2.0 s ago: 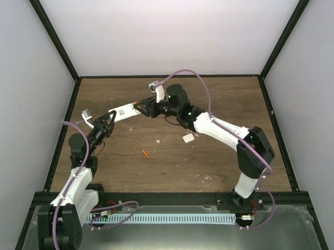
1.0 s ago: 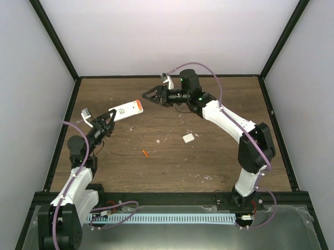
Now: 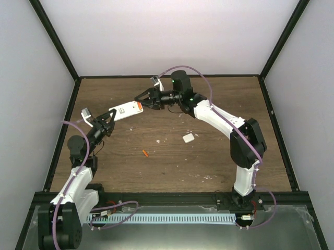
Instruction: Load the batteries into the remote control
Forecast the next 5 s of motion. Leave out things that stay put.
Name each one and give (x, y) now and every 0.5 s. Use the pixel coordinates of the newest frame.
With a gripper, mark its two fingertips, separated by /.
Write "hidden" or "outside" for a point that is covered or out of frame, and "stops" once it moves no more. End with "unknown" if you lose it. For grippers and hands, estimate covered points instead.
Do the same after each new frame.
robot's right gripper: (136, 100)/(139, 104) (136, 100)/(138, 103) (136, 100)/(138, 102) (136, 101)/(137, 103) (137, 103)/(138, 105) (139, 106)/(140, 106) (139, 105)/(142, 105) (139, 107)/(143, 108) (139, 110)/(142, 110) (140, 110)/(141, 111) (146, 106)/(150, 106)

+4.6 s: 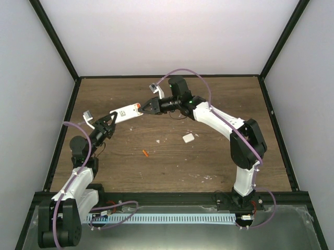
white remote control: (127, 113) (123, 116) (120, 118) (120, 119) (120, 119) (119, 120) (118, 120) (119, 125) (121, 128) (123, 127) (125, 128)
orange battery: (139, 108) (134, 111) (131, 113) (131, 115) (130, 115) (130, 116) (129, 116) (129, 121) (132, 123) (134, 122) (136, 123)
orange battery: (145, 153) (145, 153) (145, 153) (145, 153) hidden hidden hidden hidden (135, 118) (135, 120) (136, 124)
robot's left gripper: (117, 114)/(117, 113) (112, 115)/(112, 114) (111, 119)/(111, 118) (111, 120)/(111, 118) (111, 120)/(111, 118) (110, 120)/(110, 119) (109, 121)/(109, 119) (110, 125)/(110, 124) (115, 129)/(115, 128) stops
robot's right gripper: (139, 110)/(141, 111) (150, 107)/(154, 106) (150, 145)/(156, 142) (144, 150)/(150, 146) (145, 153)/(150, 150) (144, 156)/(148, 152) (146, 157)/(148, 155) (152, 154)/(152, 153) (140, 114)/(141, 114) (140, 127)/(141, 126) (139, 128)/(140, 128)

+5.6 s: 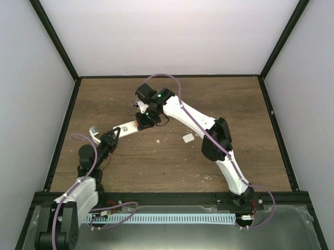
white remote control: (127, 129) (128, 129) (128, 129) (129, 129) (129, 129) (131, 124) (134, 125) (134, 123) stops
orange battery: (137, 124) (138, 125) (138, 125) (140, 126) (141, 125) (143, 120) (146, 122) (147, 120) stops
orange battery: (137, 124) (137, 125) (137, 125) (138, 126) (139, 125) (142, 120) (145, 122) (145, 120) stops
robot's left gripper: (119, 129)/(120, 128) (120, 129)/(120, 128) (120, 130)/(120, 129) (121, 130)/(121, 129) (121, 129)/(121, 128) (123, 125)/(122, 123) (126, 126)/(124, 124) (126, 124)/(125, 122) stops
robot's right gripper: (141, 128)/(141, 128) (141, 128)/(142, 128) (141, 129)/(142, 129) (139, 126)/(143, 125) (135, 116)/(144, 114) (152, 115)/(160, 116) (145, 117)/(152, 120) (143, 123)/(148, 125) (141, 122)/(147, 124) (142, 122)/(146, 124) (143, 119)/(146, 122)

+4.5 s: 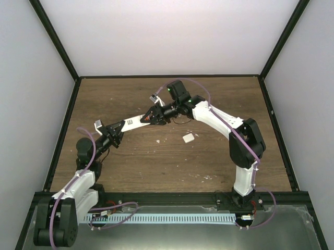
white remote control: (134, 123) (135, 122) (135, 122) (135, 122) (134, 121) (135, 123) (137, 127) (143, 133) (143, 134) (144, 134) (147, 136)
orange battery: (147, 119) (147, 118) (147, 118) (147, 118) (146, 117) (147, 119) (150, 126) (156, 135) (155, 137) (155, 138) (158, 140)
orange battery: (145, 119) (145, 119) (145, 118) (145, 118) (145, 117) (145, 120) (148, 126) (154, 135) (153, 137) (154, 137) (156, 140)
robot's left gripper: (126, 123)/(125, 122) (126, 123)/(125, 121) (126, 123)/(125, 121) (126, 123)/(125, 121) (126, 122)/(125, 121) (126, 123)/(125, 121) (129, 125)/(129, 124) (137, 128)/(138, 127) (138, 129)/(139, 128) (139, 129)/(140, 128) (141, 131)/(142, 131)
robot's right gripper: (142, 122)/(146, 124) (143, 119)/(146, 122) (144, 120)/(147, 121) (144, 120)/(146, 121) (144, 120)/(145, 121) (144, 118)/(148, 119) (174, 111)/(184, 110) (188, 132)/(200, 129) (186, 137)/(198, 132) (184, 139)/(195, 134) (185, 139)/(193, 134)

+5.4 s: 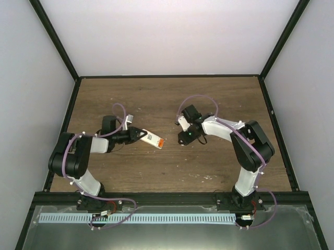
white remote control: (151, 139) (155, 142) (156, 142) stops
orange battery: (162, 143) (165, 147) (166, 148) (166, 148) hidden hidden hidden hidden hidden hidden hidden
white battery cover: (183, 142) (172, 144) (167, 147) (167, 147) (166, 148) (166, 148) (165, 148) (165, 148) stops
robot's left gripper: (146, 134)/(147, 133) (151, 137)/(152, 136) stops
robot's right gripper: (180, 141)/(187, 137) (167, 144)/(172, 138) (165, 148)/(169, 141) (164, 147)/(168, 140) (164, 149)/(168, 142) (163, 149)/(167, 142) (162, 149)/(166, 142) (162, 150)/(167, 142) (162, 151)/(167, 143) stops

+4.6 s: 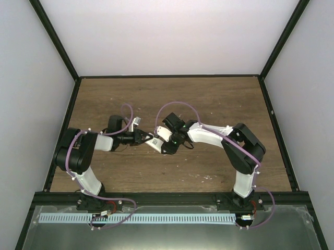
robot's right gripper: (162, 152)/(166, 144) (162, 152)/(166, 145) (166, 151)/(170, 143) (165, 152)/(169, 144) (164, 152)/(168, 144) (163, 152)/(167, 144) (162, 152)/(166, 144) (161, 152)/(166, 142) (163, 143)/(169, 133) (168, 147)/(173, 139) (167, 150)/(171, 143)

